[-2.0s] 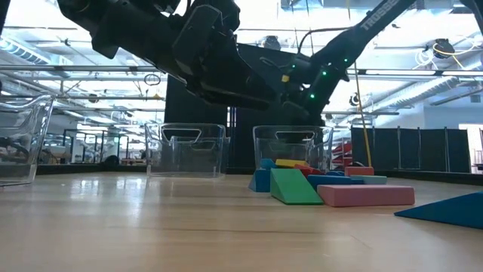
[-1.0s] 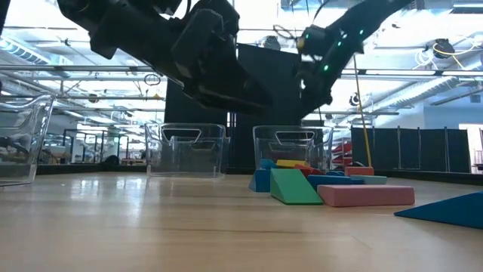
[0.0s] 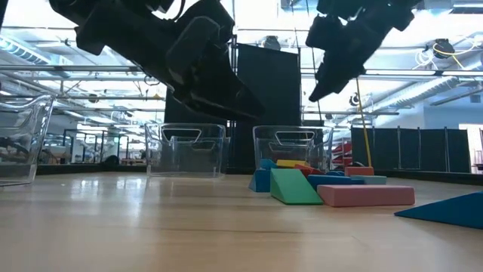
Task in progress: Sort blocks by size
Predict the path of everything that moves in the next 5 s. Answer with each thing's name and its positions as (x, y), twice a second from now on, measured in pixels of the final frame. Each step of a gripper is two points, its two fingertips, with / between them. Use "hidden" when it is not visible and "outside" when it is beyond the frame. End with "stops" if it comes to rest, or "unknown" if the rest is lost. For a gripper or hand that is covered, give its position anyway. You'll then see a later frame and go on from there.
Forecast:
teal-blue rectangular block: (329, 175) (329, 175) (329, 175) (329, 175) (329, 175) (329, 175) (329, 175) (329, 175) (323, 159) (307, 110) (289, 85)
flat dark blue block: (347, 184) (347, 184) (352, 185) (357, 185) (359, 185) stops
robot's left gripper: (253, 119)/(262, 112) (253, 118)/(262, 112) (253, 118)/(263, 111) (252, 119)/(262, 112) (252, 119)/(262, 113) (251, 119)/(262, 113) (252, 119)/(264, 113) (252, 120)/(263, 115) (250, 124)/(259, 122) (251, 130)/(258, 131) (251, 137)/(256, 139)
robot's right gripper: (311, 100)/(311, 100) (320, 131)/(320, 131) (328, 173)/(328, 173) (340, 175)/(340, 175) (351, 168)/(345, 167) (357, 174)/(330, 165) (353, 187)/(326, 178) (344, 187)/(325, 182) (331, 182)/(327, 180) (313, 115)/(310, 115) (292, 89)/(291, 90)

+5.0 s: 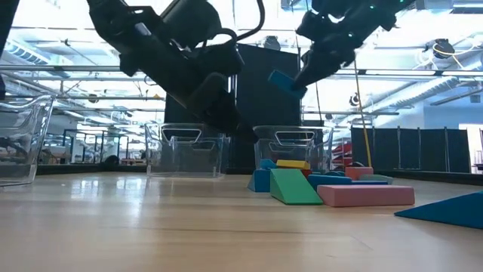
teal-blue rectangular block: (288, 84) (284, 99) (283, 130) (283, 151) (283, 164) stops
clear plastic bin: (186, 150) (185, 147) (184, 141) (178, 146) (174, 150) stops
robot's left gripper: (251, 138)/(256, 139) (246, 147)/(248, 148) (246, 147)/(248, 148) (247, 147)/(248, 147) (248, 147)/(249, 145) (256, 138)/(256, 135) (259, 133)/(259, 130) (265, 123)/(268, 118) (266, 119)/(273, 111) (267, 115)/(276, 105) (266, 110)/(275, 99)
robot's right gripper: (291, 89)/(291, 89) (288, 114)/(288, 114) (287, 138)/(287, 138) (286, 143)/(286, 144) (286, 137)/(286, 139) (296, 92)/(296, 93) (300, 81)/(299, 83) (302, 98)/(301, 99) (318, 96)/(316, 98) (325, 96)/(322, 98) (344, 143)/(339, 144)

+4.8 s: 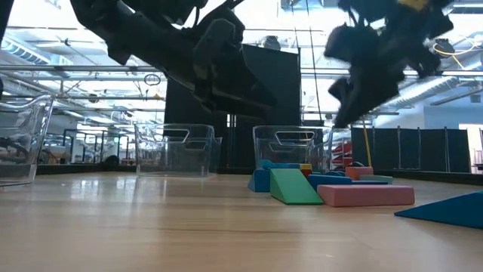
flat dark blue block: (361, 185) (361, 185) (361, 185) (360, 185) (346, 157) (332, 129) (312, 112) (288, 102) (278, 112) (278, 135) (278, 156)
robot's left gripper: (267, 112)/(275, 101) (265, 114)/(275, 103) (269, 135)/(280, 127) (270, 134)/(281, 125) (270, 135)/(282, 124) (269, 137)/(280, 127) (270, 135)/(281, 124) stops
robot's right gripper: (338, 128)/(335, 129) (354, 153)/(342, 154) (371, 183)/(350, 180) (370, 201)/(355, 197) (363, 194)/(354, 192) (347, 140)/(338, 141) (313, 102)/(310, 104) (286, 90)/(286, 91) (286, 130)/(288, 130) (283, 154)/(284, 155) (279, 154)/(282, 156)

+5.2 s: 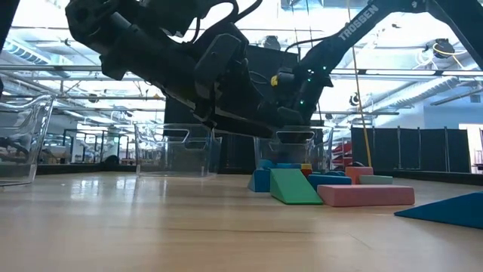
pink rectangular block: (366, 196) (366, 196) (366, 196) (366, 196) (366, 196) (366, 196) (366, 196) (354, 193) (339, 159) (320, 149) (306, 126)
robot's right gripper: (279, 153)/(283, 156) (296, 112)/(298, 115) (325, 101)/(325, 105) (338, 127)/(334, 131) (362, 127)/(353, 131) (389, 176)/(362, 178) (393, 202)/(361, 200) (372, 196)/(359, 195) (367, 156)/(353, 157) (337, 152)/(330, 152) (319, 131)/(316, 132)

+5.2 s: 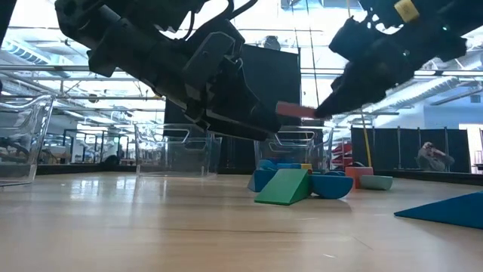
pink rectangular block: (303, 112) (288, 97) (284, 95) (284, 120) (283, 143) (281, 152) (274, 159) stops
robot's left gripper: (266, 135)/(278, 126) (265, 136)/(276, 129) (264, 137)/(276, 129) (261, 141)/(273, 135) stops
robot's right gripper: (314, 114)/(312, 116) (297, 99)/(296, 103) (288, 85)/(289, 88) (289, 125)/(292, 126) (289, 144)/(291, 145) (289, 149)/(290, 151) (284, 146)/(287, 149) (285, 134)/(287, 137) (294, 108)/(295, 109) (317, 84)/(317, 85) (339, 87)/(339, 87)

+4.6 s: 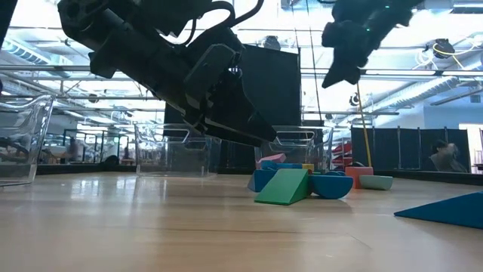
orange-red block: (359, 178) (359, 178) (359, 178) (359, 178) (359, 178) (359, 178) (359, 178) (359, 178) (359, 178) (338, 177) (255, 175)
pale green half-round block: (376, 182) (376, 182) (376, 182) (376, 182) (376, 182) (376, 182) (376, 182) (376, 182) (376, 182) (330, 179) (145, 168)
robot's left gripper: (262, 141)/(273, 134) (260, 139)/(273, 134) (257, 137)/(272, 134) (257, 137)/(272, 135) (258, 135)/(271, 136) (257, 136)/(272, 135) (257, 136)/(271, 135) (257, 136)/(271, 135) (257, 136)/(271, 135) (257, 136)/(271, 135) (254, 139)/(265, 143)
robot's right gripper: (322, 86)/(322, 86) (342, 83)/(342, 84) (358, 79)/(358, 80) (373, 116)/(372, 117) (379, 119)/(379, 119) (371, 138)/(371, 138) (357, 140)/(360, 142) (351, 165)/(359, 168) (350, 183)/(362, 179) (350, 181)/(359, 178) (336, 164)/(339, 165)

